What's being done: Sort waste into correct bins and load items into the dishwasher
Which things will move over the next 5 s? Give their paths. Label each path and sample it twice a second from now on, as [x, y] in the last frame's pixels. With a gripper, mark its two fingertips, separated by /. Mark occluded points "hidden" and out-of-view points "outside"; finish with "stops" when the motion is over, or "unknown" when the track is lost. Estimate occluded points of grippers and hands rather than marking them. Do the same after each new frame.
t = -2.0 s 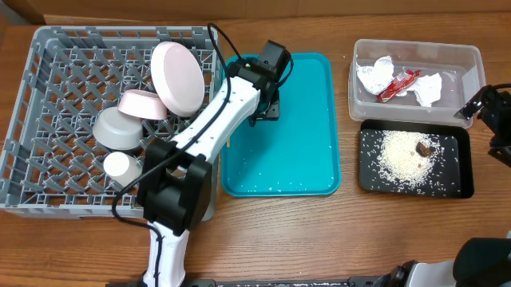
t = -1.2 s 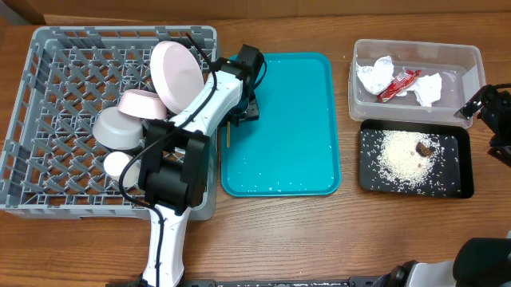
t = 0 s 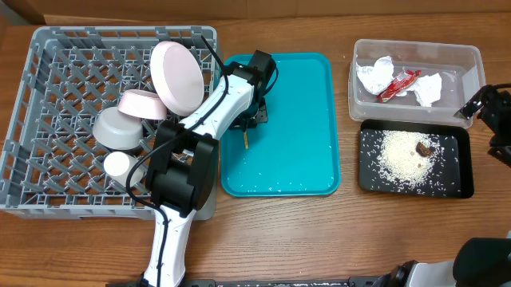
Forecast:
wooden chopstick: [242, 107] [237, 89] [199, 92] hidden hidden hidden hidden hidden hidden hidden hidden
robot's left gripper: [244, 124]/[244, 124] [236, 107]/[236, 107] [198, 111]/[198, 111] [218, 109]/[219, 109] [233, 132]/[233, 132] [211, 125]/[211, 125] [209, 112]/[209, 112] [209, 97]/[210, 97] [208, 92]/[210, 92] stops

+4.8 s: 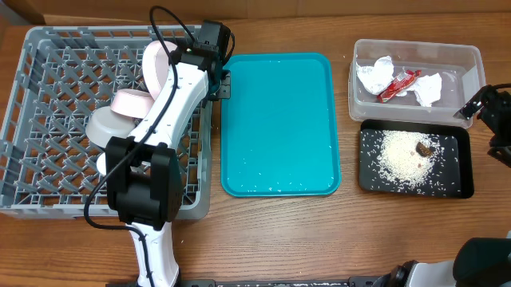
robot's left gripper: [208, 90]/[209, 90] [207, 90]/[207, 90] [206, 96]/[206, 96] [206, 97]/[206, 97] [203, 89]/[215, 90] [188, 85]/[220, 84] [172, 112]/[205, 109] [137, 138]/[177, 128] [124, 186]/[172, 176] [126, 199]/[173, 189] [126, 199]/[173, 189]
robot's right gripper: [456, 116]/[490, 151] [456, 116]/[490, 151] [456, 116]/[490, 151] [456, 116]/[490, 151] [455, 111]/[490, 144] [396, 71]/[438, 83] [388, 86]/[430, 96] [399, 89]/[445, 97] [401, 134]/[450, 141] [395, 133]/[442, 140] [399, 141]/[447, 148]

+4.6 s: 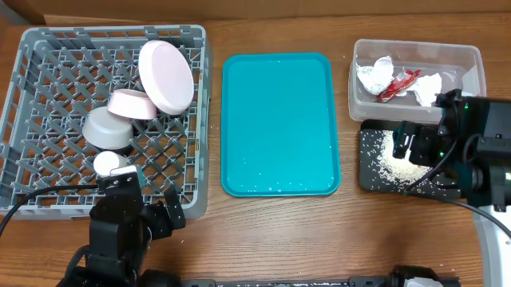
robot's left gripper: [126, 199]/[173, 189] [126, 199]/[173, 189] [126, 199]/[173, 189] [126, 199]/[173, 189] [126, 199]/[173, 189] [126, 199]/[173, 189] [126, 199]/[173, 189] [120, 172]/[164, 161] [141, 166]/[182, 165] [143, 170]/[183, 167] [143, 170]/[183, 167]
robot's right gripper: [394, 134]/[440, 141] [403, 128]/[452, 134] [377, 135]/[425, 125] [374, 156]/[421, 145] [364, 165]/[406, 158] stops

